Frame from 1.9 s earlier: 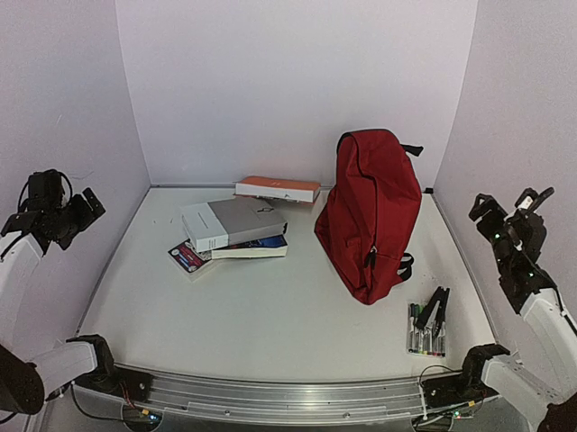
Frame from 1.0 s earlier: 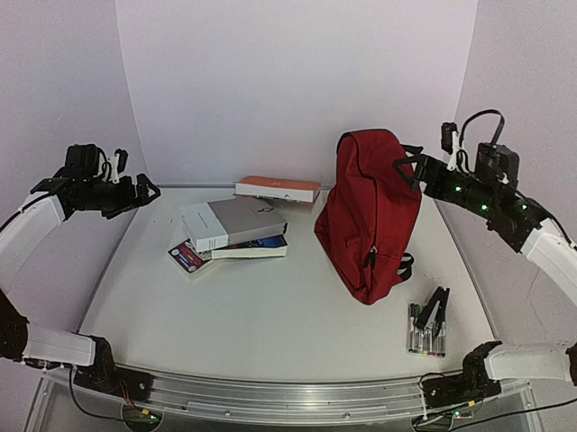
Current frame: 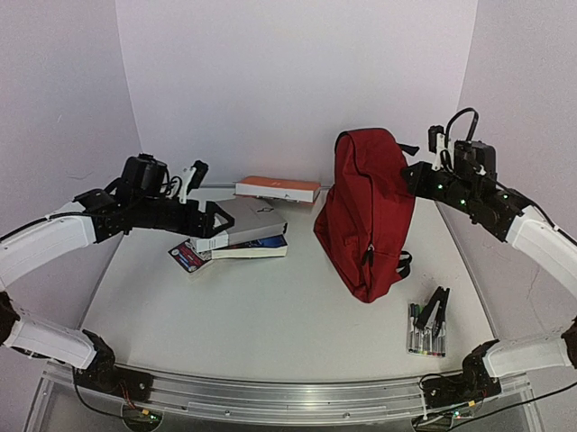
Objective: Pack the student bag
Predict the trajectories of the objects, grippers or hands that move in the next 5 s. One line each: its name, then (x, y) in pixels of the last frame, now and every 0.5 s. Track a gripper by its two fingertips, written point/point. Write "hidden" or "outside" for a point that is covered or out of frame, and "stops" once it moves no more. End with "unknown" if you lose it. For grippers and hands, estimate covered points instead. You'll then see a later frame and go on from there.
red backpack: (367, 214) (369, 216) (370, 217) (371, 217) (371, 217) (372, 217) (373, 218) (369, 219) (360, 219) (353, 217) (351, 217)
left gripper: (234, 221)/(225, 228) (318, 245)/(312, 251) (367, 257)/(362, 263) (381, 262)/(376, 267) (385, 262)/(382, 265) (383, 257)/(381, 261) (382, 252)/(381, 256) (378, 243)/(377, 247) (364, 231)/(363, 235) (350, 223)/(349, 227) (339, 224)/(338, 228)
right gripper: (401, 173)/(405, 182) (407, 174)/(410, 182) (409, 174)/(412, 181) (409, 174)/(412, 181) (410, 174)/(412, 181) (411, 177)/(414, 184) (413, 179)/(415, 187) (399, 180)/(403, 189) (377, 184)/(385, 197) (365, 182)/(377, 201) (376, 176)/(389, 201)

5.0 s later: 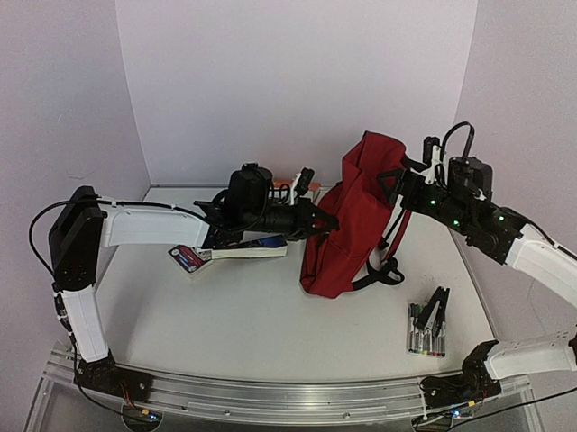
red backpack: (352, 217) (340, 213) (332, 211) (328, 211) (325, 209) (325, 209) (322, 207) (319, 207) (317, 212) stops
left gripper: (340, 224)/(339, 228) (330, 225)/(329, 228) (320, 223)/(319, 226) (311, 219)/(310, 222) (307, 213)/(306, 217) (306, 213)/(305, 217) (306, 213)/(305, 217) (303, 183)/(302, 186) (307, 151)/(306, 155) stops
right gripper: (377, 176)/(390, 202) (360, 176)/(371, 197) (347, 175)/(358, 194) (338, 173)/(352, 193) (339, 200)/(355, 224) (311, 239)/(317, 259) (307, 238)/(309, 257) (305, 241)/(308, 259) (307, 248)/(316, 271) (308, 234)/(321, 254) (301, 179)/(315, 205)

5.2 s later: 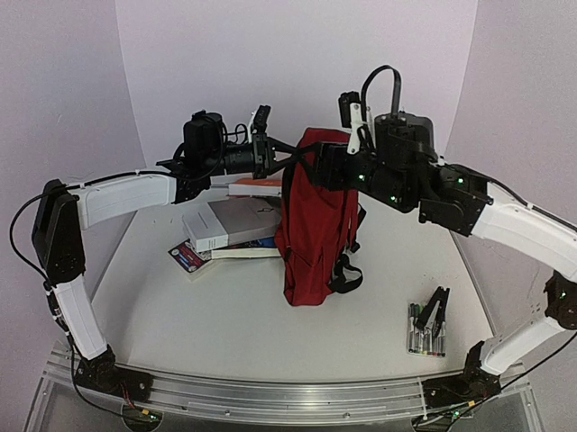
red backpack: (317, 216) (317, 216) (318, 220) (330, 232) (331, 234) stops
left gripper: (304, 153)/(303, 157) (304, 153)/(303, 157) (307, 143)/(306, 147) (304, 142)/(303, 145) (302, 144)/(301, 147) (300, 147)/(299, 150) (306, 144)/(305, 147) (306, 144)/(305, 147) (304, 150)/(303, 154) (302, 157)/(301, 161) (297, 167)/(296, 170)
right gripper: (298, 154)/(312, 182) (287, 175)/(292, 198) (296, 178)/(305, 198) (323, 199)/(333, 214) (315, 184)/(324, 202) (298, 160)/(307, 184) (295, 160)/(302, 178) (296, 163)/(301, 175) (310, 163)/(314, 173) (328, 164)/(331, 172) (333, 164)/(336, 172)

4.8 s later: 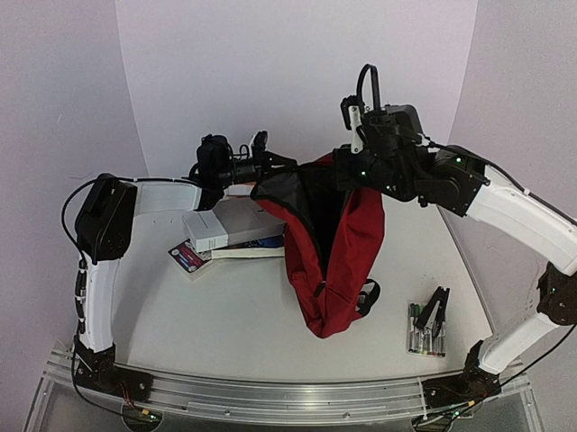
left gripper: (298, 163)/(297, 166) (296, 175)/(295, 178) (290, 191)/(288, 193) (286, 192)/(280, 197) (292, 180)/(279, 189) (307, 192)/(302, 200) (309, 196)/(306, 202) (283, 221)/(281, 226) (272, 224)/(270, 227) (281, 235)/(278, 239) (291, 246)/(287, 253)
right gripper: (333, 164)/(335, 172) (334, 166)/(337, 174) (337, 166)/(339, 174) (342, 163)/(345, 171) (347, 159)/(349, 167) (345, 159)/(347, 167) (342, 162)/(345, 170) (340, 165)/(343, 173) stops

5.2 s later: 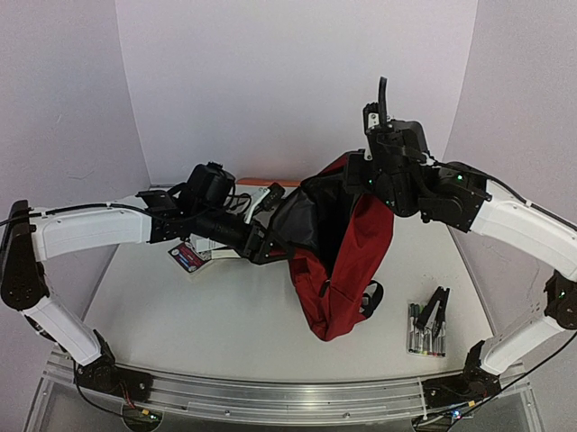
gray and white book: (233, 222) (233, 222) (233, 222) (233, 222) (233, 222) (234, 222) (237, 220) (232, 212) (230, 204) (249, 209) (269, 215)
left gripper: (294, 250)/(290, 257) (280, 263)/(276, 269) (260, 280)/(257, 284) (238, 256)/(231, 268) (215, 230)/(204, 250) (200, 213)/(186, 239) (206, 221)/(191, 245) (202, 211)/(187, 233) (199, 202)/(183, 222) (215, 203)/(197, 223) (231, 205)/(211, 223)
right gripper: (344, 166)/(347, 174) (349, 162)/(352, 170) (359, 159)/(361, 167) (360, 158)/(362, 166) (361, 156)/(363, 163) (362, 155)/(364, 162) (362, 155)/(364, 162) (362, 155)/(364, 162) (362, 155)/(364, 162) stops

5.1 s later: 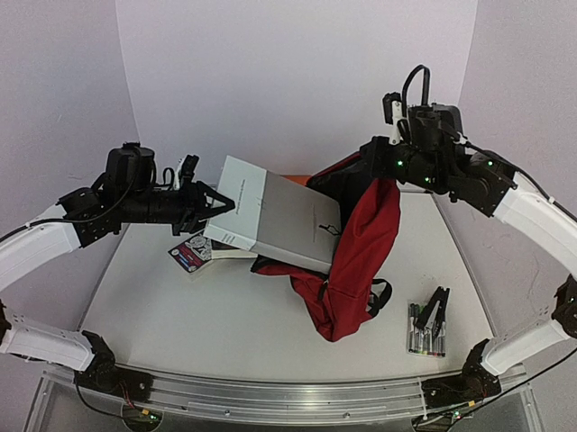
gray and white book: (274, 216) (296, 226) (313, 234) (316, 236) (342, 239) (344, 238) (346, 239) stops
left gripper: (235, 205)/(215, 223) (276, 198)/(255, 216) (306, 197)/(286, 213) (310, 207)/(291, 219) (341, 211)/(327, 220) (354, 200)/(340, 209) (362, 204)/(349, 214) (308, 190)/(290, 203) (254, 182)/(235, 197) (231, 189)/(221, 204) (237, 191)/(230, 204)

